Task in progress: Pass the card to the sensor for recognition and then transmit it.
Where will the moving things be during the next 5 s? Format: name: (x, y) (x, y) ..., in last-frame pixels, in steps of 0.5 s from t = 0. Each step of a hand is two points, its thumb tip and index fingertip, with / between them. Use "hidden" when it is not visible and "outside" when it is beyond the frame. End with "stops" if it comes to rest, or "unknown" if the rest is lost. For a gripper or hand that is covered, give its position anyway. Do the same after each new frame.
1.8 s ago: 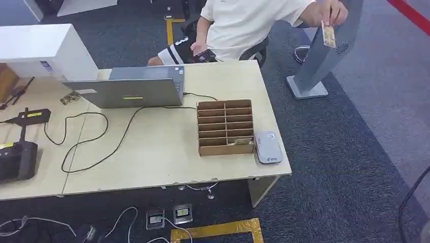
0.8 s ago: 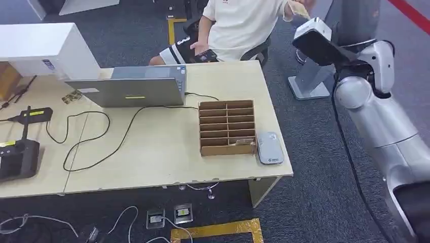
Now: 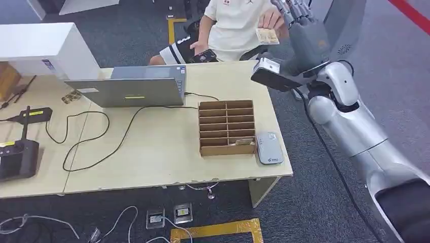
tan printed card: (267, 36) (276, 41) (284, 47) (291, 53) (293, 66) (291, 100) (287, 117) (280, 124) (280, 128) (279, 135) (279, 142)
black smartphone: (204, 56) (203, 56) (203, 56) (203, 56) (199, 54) (181, 50) (150, 54) (126, 52) (112, 52) (120, 47) (124, 43)
right robot hand: (265, 55)/(273, 0) (274, 55)/(280, 16) (284, 54)/(286, 33) (292, 55)/(290, 47) (292, 67)/(287, 62) (290, 100)/(284, 96) (285, 118)/(280, 114) (279, 125)/(273, 121) (279, 129)/(273, 126) (277, 136)/(272, 133) (277, 143)/(272, 140)
human hand on the left: (190, 47)/(198, 57) (190, 47)/(197, 57) (190, 48)/(197, 57) (191, 49)/(196, 57) (194, 50)/(191, 56) (178, 45)/(177, 54) (147, 46)/(144, 58) (123, 45)/(121, 56) (107, 45)/(106, 55) (119, 42)/(116, 51) (124, 35)/(122, 48)
human hand on the right: (260, 26)/(266, 28) (268, 36)/(274, 36) (276, 45)/(281, 44) (269, 50)/(272, 48) (216, 45)/(211, 41) (220, 62)/(215, 64) outside (167, 63)/(160, 66) (154, 63)/(148, 66) (168, 61)/(163, 66) (174, 59)/(170, 65)

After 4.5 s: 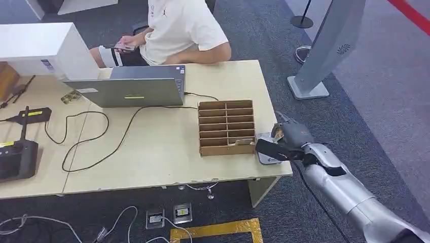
tan printed card: (279, 135) (279, 142) (281, 145) (286, 137) (301, 88) (287, 39) (269, 56) (256, 66) (237, 63) hidden hidden
black smartphone: (120, 47) (124, 43) (135, 44) (146, 46) (151, 45) (165, 43) (165, 43) (164, 42) (163, 41) (163, 41) (159, 48)
right robot hand: (277, 136)/(272, 133) (277, 143)/(272, 140) (280, 146)/(274, 143) (285, 138)/(280, 134) (300, 89)/(294, 85) (285, 40)/(278, 36) (267, 58)/(262, 53) (259, 68)/(253, 60) (256, 68)/(251, 45) (254, 68)/(249, 35) (228, 109)/(218, 77)
human hand on the left: (119, 42)/(116, 51) (124, 35)/(122, 48) (134, 35)/(134, 50) (143, 36)/(145, 51) (148, 36)/(150, 50) (159, 34)/(163, 48) (160, 34)/(165, 48) (159, 33)/(164, 48) (159, 33)/(162, 47) (159, 34)/(162, 46) (155, 42)/(159, 53)
human hand on the right: (168, 61)/(163, 66) (174, 59)/(170, 65) (172, 59)/(168, 65) (170, 59)/(167, 65) (171, 59)/(168, 65) (194, 56)/(196, 63) (252, 65)/(249, 72) (250, 65)/(246, 74) (231, 66)/(226, 77) (213, 73)/(208, 84) (205, 58)/(206, 64)

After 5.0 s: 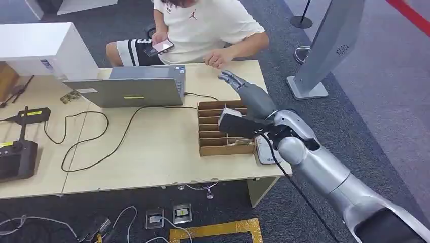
tan printed card: hidden hidden hidden hidden hidden (238, 68) (215, 82) (198, 89) (197, 84) stops
black smartphone: (159, 48) (169, 52) (191, 51) (197, 51) (198, 52) (195, 50) (186, 33) (183, 23) stops
right robot hand: (228, 109)/(218, 77) (225, 143)/(211, 109) (233, 154)/(222, 129) (235, 152)/(224, 122) (236, 150)/(227, 119) (239, 147)/(230, 117) (239, 147)/(230, 117) (240, 147)/(231, 118) (241, 147)/(234, 119) (242, 146)/(235, 123) (241, 145)/(235, 130)
human hand on the left: (155, 42)/(159, 53) (163, 47)/(166, 58) (186, 46)/(187, 56) (192, 44)/(194, 56) (193, 44)/(195, 57) (189, 42)/(192, 55) (182, 27)/(186, 39) (180, 17)/(183, 29) stops
human hand on the right: (205, 58)/(206, 64) (290, 87)/(298, 88) outside outside outside (253, 81)/(254, 86) (224, 74)/(226, 80) (204, 79)/(206, 85) (194, 78)/(197, 83) (193, 77)/(193, 81) (195, 76)/(193, 80)

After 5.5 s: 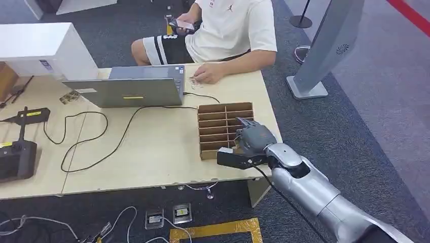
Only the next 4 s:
thin grayish card: (239, 143) (243, 119) (247, 101) (249, 91) (247, 85) (243, 82) (239, 79) (216, 70) (241, 66)
black smartphone: (181, 24) (181, 24) (181, 24) (181, 25) (181, 25) (181, 24) (181, 23) (183, 25) (185, 34)
right robot hand: (241, 144)/(235, 140) (246, 122)/(241, 115) (249, 104)/(245, 96) (251, 92)/(247, 84) (252, 90)/(246, 77) (251, 94)/(244, 73) (251, 98)/(241, 69) (255, 72)/(255, 25) outside
human hand on the right: (195, 75)/(193, 79) (195, 75)/(193, 79) (195, 74)/(194, 79) (196, 72)/(195, 77) (206, 72)/(206, 78) (223, 74)/(223, 79) (241, 76)/(241, 81) (213, 71)/(214, 75) (247, 62)/(245, 67)

